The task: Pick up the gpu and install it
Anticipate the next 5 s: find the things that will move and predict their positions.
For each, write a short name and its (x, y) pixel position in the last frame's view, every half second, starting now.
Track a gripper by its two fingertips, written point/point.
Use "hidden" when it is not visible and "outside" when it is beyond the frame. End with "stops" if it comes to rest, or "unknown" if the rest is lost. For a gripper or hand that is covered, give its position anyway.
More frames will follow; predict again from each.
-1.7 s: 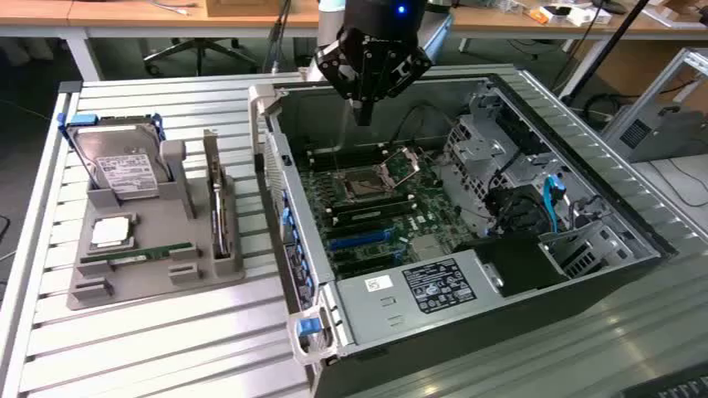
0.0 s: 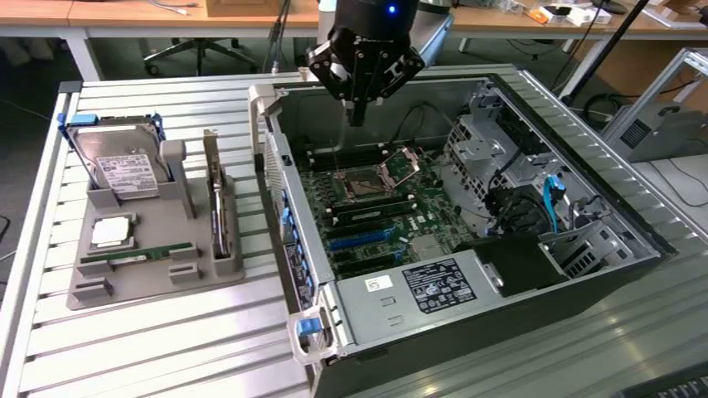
gripper: (354, 120)/(354, 120) (351, 120)/(351, 120) (350, 120)/(349, 120) (348, 120)/(348, 120) (346, 121)/(346, 121) (344, 121)/(344, 121) (342, 121)/(341, 121) (339, 121)/(339, 121) (336, 122)/(336, 122) (332, 122)/(332, 122) (329, 122)/(328, 122)

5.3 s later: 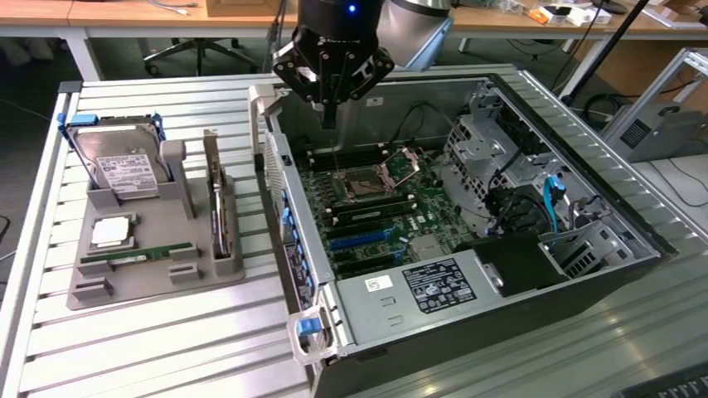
gripper: (327, 123)/(327, 123) (323, 123)/(323, 123) (318, 123)/(317, 124) (312, 124)/(312, 124) (308, 124)/(308, 124) (304, 125)/(304, 125) (299, 125)/(299, 125) (295, 126)/(295, 126) (291, 126)/(291, 126) (286, 127)/(286, 127) (281, 127)/(281, 127)

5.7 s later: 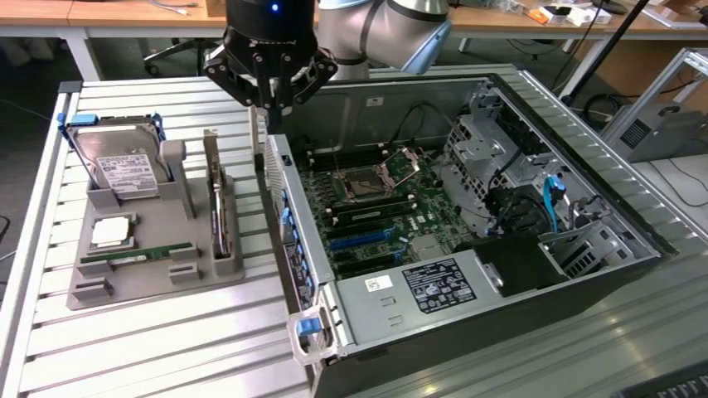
gripper: (274, 128)/(274, 128) (268, 129)/(268, 129) (262, 129)/(262, 129) (254, 130)/(253, 130) (246, 131)/(246, 131) (238, 132)/(238, 132) (231, 133)/(231, 133) (224, 133)/(223, 133) (217, 134)/(217, 134) (211, 135)/(210, 135) (207, 135)/(207, 135)

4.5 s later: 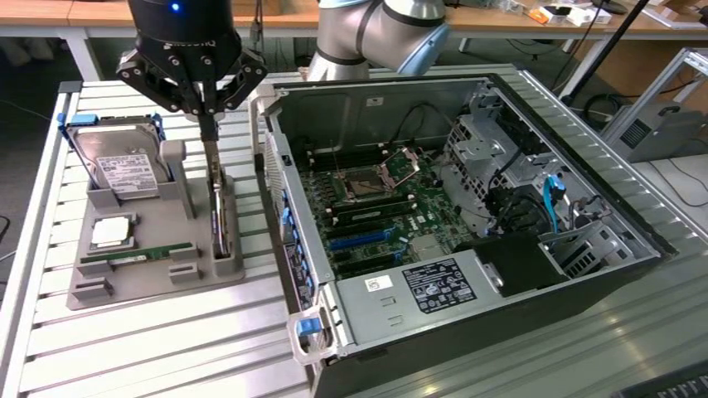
gripper: (211, 135)/(210, 135) (207, 135)/(207, 135) (200, 136)/(200, 136) (193, 137)/(193, 137) (193, 137)/(192, 137) (193, 137)/(192, 137) (194, 137)/(191, 137) (206, 136)/(179, 137) (211, 135)/(173, 137) stops

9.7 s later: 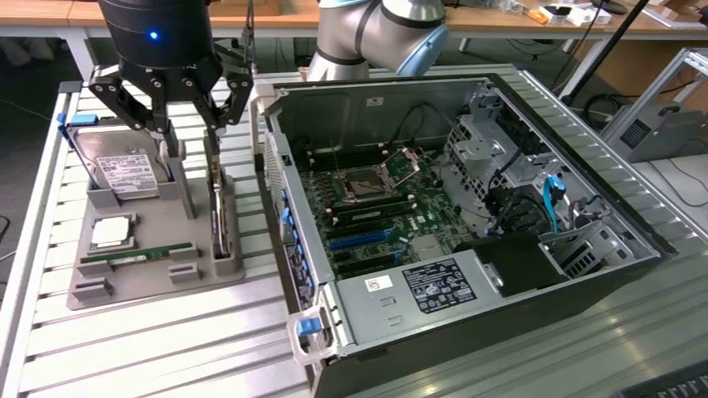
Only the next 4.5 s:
gripper: (214, 148)/(176, 151) (214, 149)/(177, 152) (214, 151)/(178, 154) (215, 154)/(178, 156) (215, 155)/(179, 158) (215, 157)/(179, 160) (216, 159)/(180, 162) stops

